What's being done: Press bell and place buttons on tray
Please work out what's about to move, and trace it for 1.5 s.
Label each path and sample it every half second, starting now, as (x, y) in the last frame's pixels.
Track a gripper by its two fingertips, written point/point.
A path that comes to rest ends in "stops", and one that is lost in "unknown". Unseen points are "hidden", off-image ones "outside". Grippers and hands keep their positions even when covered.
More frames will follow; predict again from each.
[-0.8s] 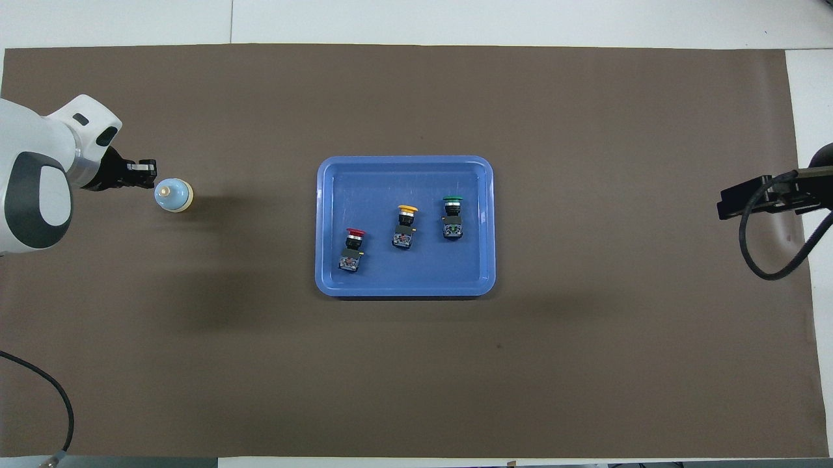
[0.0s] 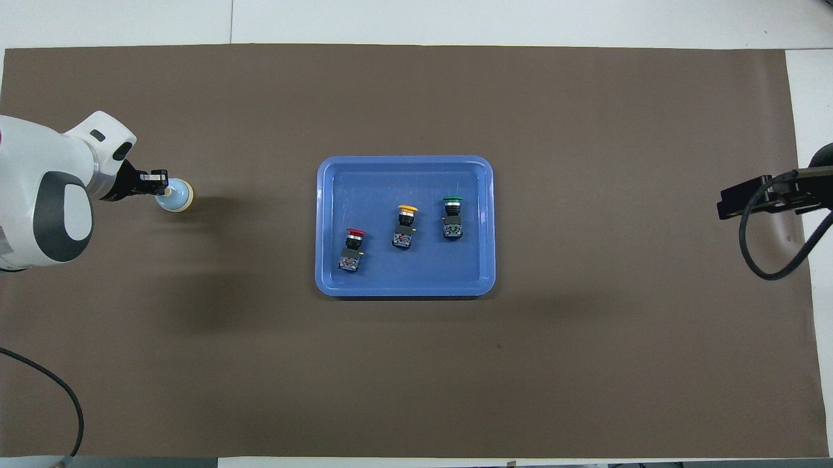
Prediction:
robot's left gripper: (158, 188)/(158, 188) (145, 186)/(138, 187) (109, 197)/(54, 205) (103, 220)/(37, 227)

